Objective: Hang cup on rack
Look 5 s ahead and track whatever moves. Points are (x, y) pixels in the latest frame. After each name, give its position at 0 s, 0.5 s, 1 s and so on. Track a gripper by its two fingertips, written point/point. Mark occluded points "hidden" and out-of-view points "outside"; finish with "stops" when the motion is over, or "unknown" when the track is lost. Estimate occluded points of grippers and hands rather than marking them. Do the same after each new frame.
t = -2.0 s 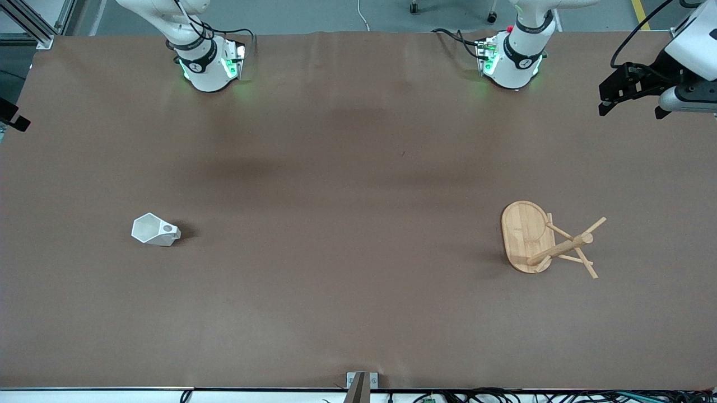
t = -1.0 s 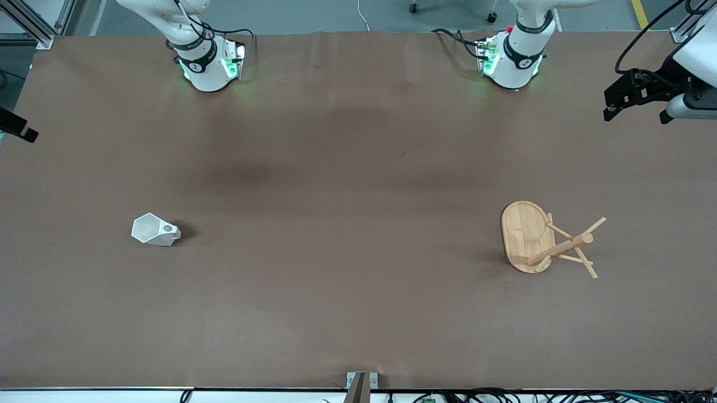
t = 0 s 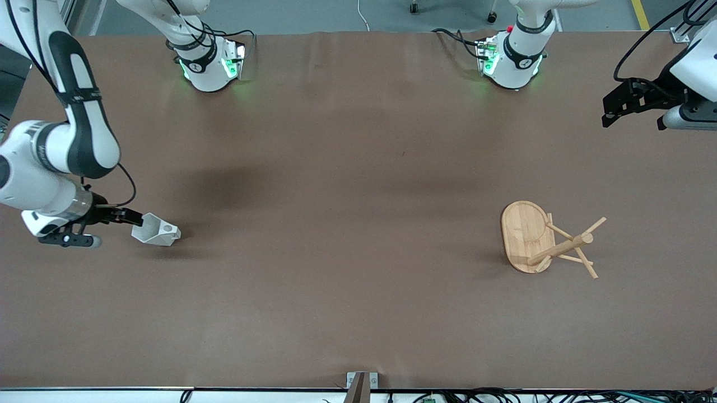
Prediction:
white faceted cup: (156, 231) (156, 231) (156, 231) (155, 231) (148, 221) (177, 202) (246, 180) (311, 154) (338, 133) (345, 128) (346, 128)
robot's left gripper: (606, 123)/(657, 126) (601, 123)/(652, 126) (601, 124)/(652, 127) (604, 124)/(655, 127) (604, 124)/(655, 127) (599, 127)/(649, 129) (517, 115)/(563, 128) (419, 77)/(456, 104) (376, 86)/(401, 121) (360, 87)/(379, 123) (354, 91)/(371, 128)
robot's right gripper: (107, 220)/(138, 223) (124, 225)/(149, 227) (129, 230)/(148, 231) (135, 230)/(144, 231) (130, 225)/(132, 225) (157, 200)/(158, 200) (242, 183)/(243, 183) (312, 158)/(312, 158) (337, 139)/(337, 138) (342, 135)/(342, 134) (343, 134)/(343, 133)

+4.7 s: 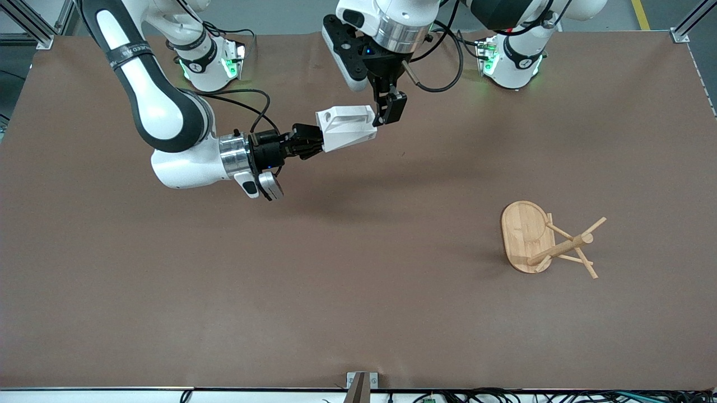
white faceted cup: (346, 128) (346, 128) (352, 126) (354, 126) (354, 128) (356, 134) (361, 143) (400, 169) (462, 208) (478, 208) (495, 207)
robot's left gripper: (357, 88)/(376, 124) (353, 96)/(369, 132) (352, 106)/(365, 139) (354, 109)/(365, 140) (356, 112)/(368, 143) (359, 116)/(372, 146) (356, 122)/(383, 146) (385, 150)/(417, 168) (448, 190)/(484, 201) (465, 194)/(498, 201) (483, 194)/(514, 201)
robot's right gripper: (343, 134)/(343, 133) (344, 134)/(344, 133) (356, 130)/(356, 130) (355, 131)/(356, 130) (344, 145)/(345, 137) (247, 180)/(260, 172) (126, 195)/(155, 191) (23, 177)/(64, 176) outside/(10, 158) outside/(47, 151) outside/(30, 147)

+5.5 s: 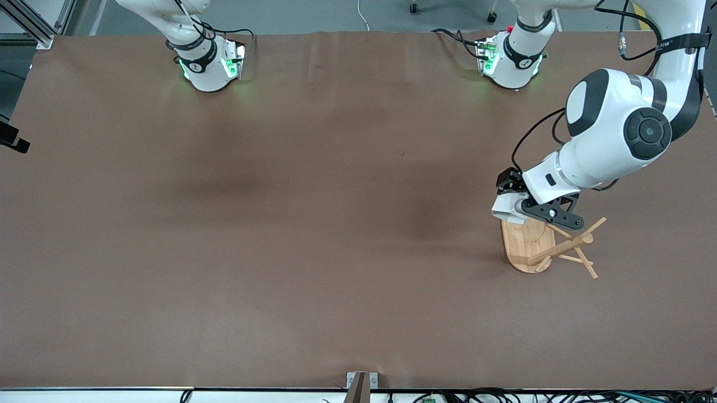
white faceted cup: (512, 207) (514, 210) (519, 219) (530, 224) (536, 227) (536, 231) (535, 233) (545, 245) stops
robot's left gripper: (501, 192)/(530, 202) (505, 195)/(534, 206) (505, 204)/(533, 215) (519, 208)/(547, 219) (527, 212)/(555, 223) (525, 217)/(553, 227) (525, 219)/(552, 229) (526, 219)/(557, 230) (524, 218)/(557, 227) (529, 186)/(566, 193) (562, 168)/(604, 176)

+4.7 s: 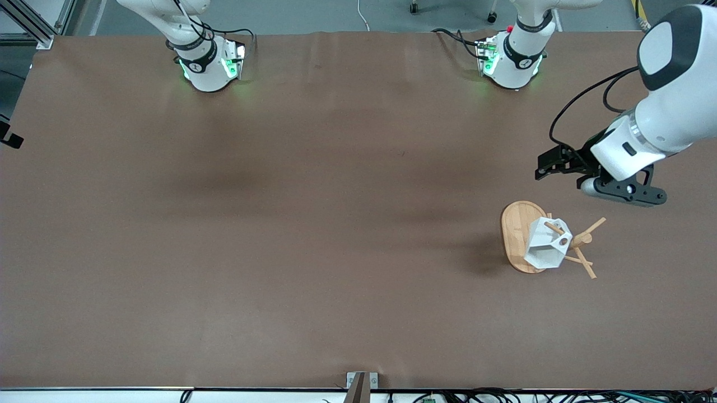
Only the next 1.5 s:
robot's left gripper: (539, 176)/(577, 184) (584, 161)/(629, 168) (604, 129)/(654, 133) (601, 118)/(652, 119)

